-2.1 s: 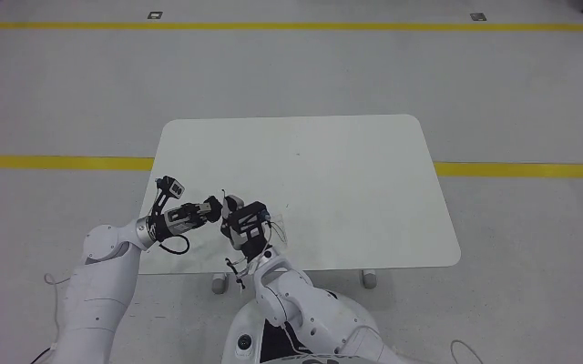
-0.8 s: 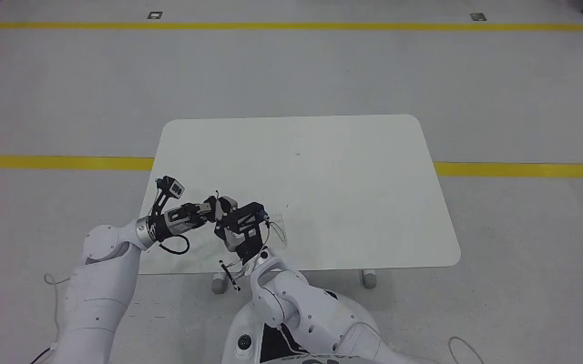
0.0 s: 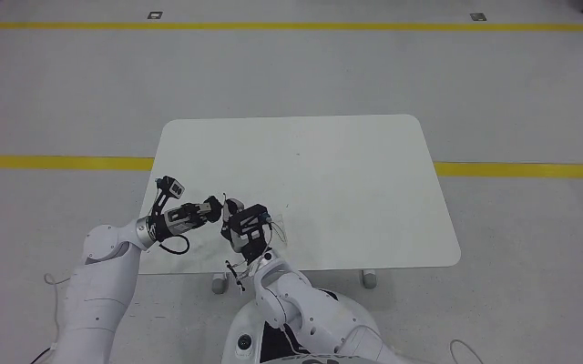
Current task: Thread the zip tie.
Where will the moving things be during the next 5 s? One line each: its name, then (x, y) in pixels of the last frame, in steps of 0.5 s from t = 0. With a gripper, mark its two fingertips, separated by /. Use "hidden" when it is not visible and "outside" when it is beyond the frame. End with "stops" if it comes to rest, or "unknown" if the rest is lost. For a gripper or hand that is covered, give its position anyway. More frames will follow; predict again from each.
black zip tie: (223, 201) (222, 202) (220, 202) (211, 193) (209, 191) stops
black cable bundle: (213, 208) (213, 208) (213, 208) (204, 202) (203, 201) stops
robot's left gripper: (221, 204)/(221, 204) (221, 204)/(221, 204) (221, 204)/(221, 204) (217, 196)/(217, 196) (207, 194)/(207, 194) stops
robot's right gripper: (224, 201)/(224, 201) (224, 203)/(224, 203) (211, 212)/(252, 194) (209, 221)/(262, 192) (211, 239)/(254, 196) (204, 243)/(246, 195) (203, 244)/(242, 195) (207, 226)/(234, 192) (210, 214)/(219, 201) (210, 210)/(218, 200) (211, 207)/(216, 201)

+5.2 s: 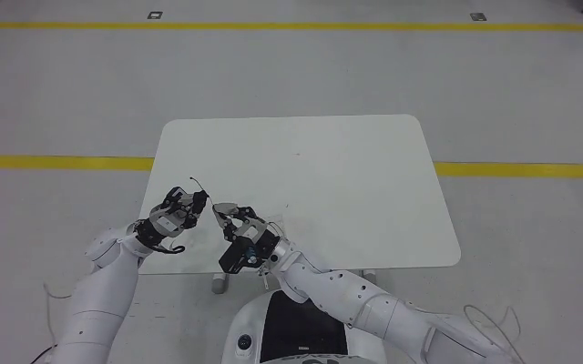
black zip tie: (204, 191) (207, 194) (214, 201) (213, 203) (213, 204) (212, 205) (210, 207) (210, 208) (211, 208) (211, 208) (205, 205)
robot's right gripper: (213, 205)/(215, 202) (216, 205)/(217, 204) (222, 208)/(223, 207) (220, 211)/(221, 210) (219, 213)/(219, 213) (217, 216)/(218, 215) (214, 219)/(215, 219) (212, 222)/(212, 222) (209, 230)/(209, 229) (203, 241)/(212, 223) (230, 235)/(262, 192)

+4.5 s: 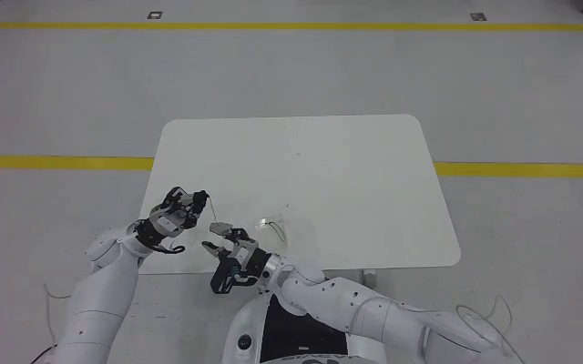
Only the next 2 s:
robot's right gripper: (203, 241)/(212, 223) (230, 235)/(262, 192) (239, 226)/(274, 186) (253, 214)/(292, 176) (254, 213)/(293, 175)

